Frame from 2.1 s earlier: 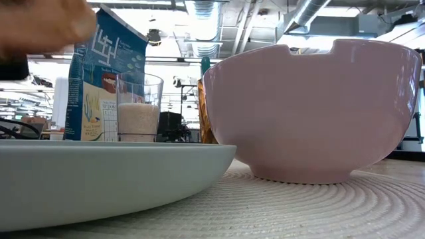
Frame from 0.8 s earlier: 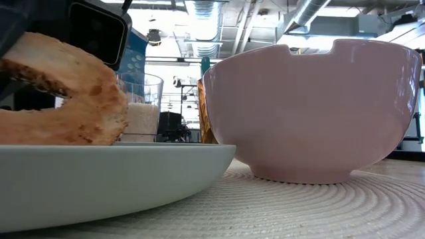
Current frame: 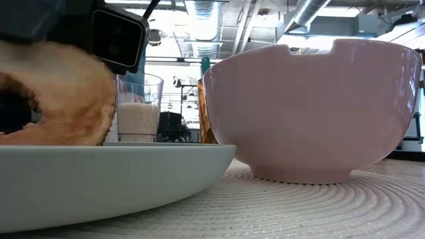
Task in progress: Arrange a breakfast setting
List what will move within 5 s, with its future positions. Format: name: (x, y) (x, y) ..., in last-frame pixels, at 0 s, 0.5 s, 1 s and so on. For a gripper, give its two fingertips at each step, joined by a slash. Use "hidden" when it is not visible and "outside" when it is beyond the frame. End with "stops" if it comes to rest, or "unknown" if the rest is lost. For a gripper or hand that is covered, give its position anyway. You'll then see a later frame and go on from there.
toasted bagel half: (28, 108) (46, 135) (45, 152) (44, 157) stops
robot's left gripper: (19, 94)/(15, 36) (55, 135)/(55, 99) (87, 110)/(90, 74) (134, 47)/(136, 1) outside outside outside outside outside outside outside
robot's right gripper: outside outside outside outside outside outside outside outside outside/(404, 10) outside/(405, 35) outside/(408, 53)

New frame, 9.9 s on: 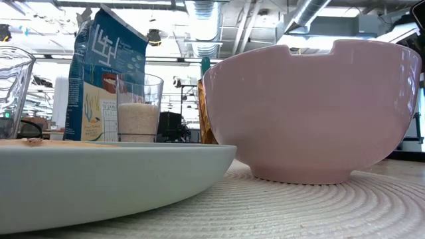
red apple: hidden hidden hidden hidden hidden (109, 29) (109, 71) (103, 87) (99, 103) (95, 118) (100, 121)
robot's left gripper: outside outside outside outside outside (103, 40)/(94, 3) (102, 83)/(91, 58) (93, 99)/(76, 75) (90, 114)/(73, 92) (91, 116)/(74, 91) (89, 120)/(73, 91)

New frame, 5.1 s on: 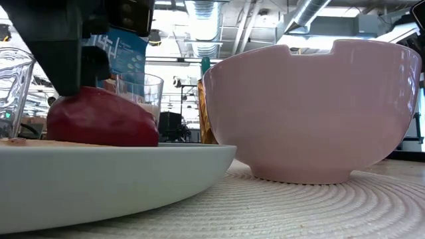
robot's left gripper: (90, 120)/(74, 91) (102, 80)/(93, 36) (39, 30)/outside (33, 60)/outside (13, 78)/outside outside (88, 40)/outside outside outside outside outside
robot's right gripper: outside/(408, 55) outside/(408, 55) outside/(408, 55) outside/(408, 55) outside/(408, 55) outside/(408, 55) outside/(408, 55) outside/(408, 55) outside/(408, 55) (415, 43)/(382, 58) outside

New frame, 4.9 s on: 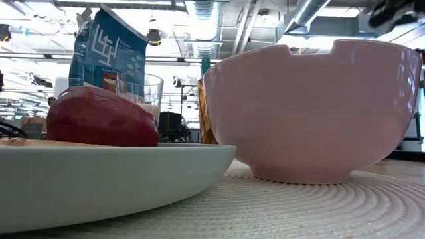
robot's right gripper: outside outside outside outside outside outside/(250, 11) (211, 34)/(215, 43) (199, 59)/(205, 65) (202, 67)/(209, 73) (204, 68)/(206, 71) (205, 70)/(206, 71)

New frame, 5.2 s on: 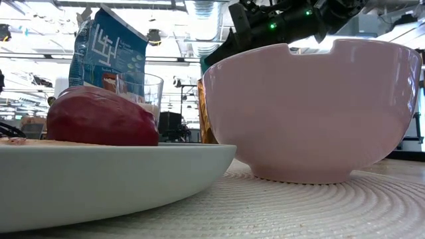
spoon with teal handle: (209, 102) (219, 82) (237, 43) (259, 14) (311, 6) (366, 9) (400, 14) (419, 46) (422, 93) (422, 121) hidden
robot's right gripper: (205, 70)/(205, 70) (214, 51)/(215, 51) (237, 11)/(237, 11) outside outside outside (370, 7)/(370, 7) (384, 52)/(384, 52) (378, 91)/(378, 91) (371, 113)/(371, 114) (366, 125)/(366, 126)

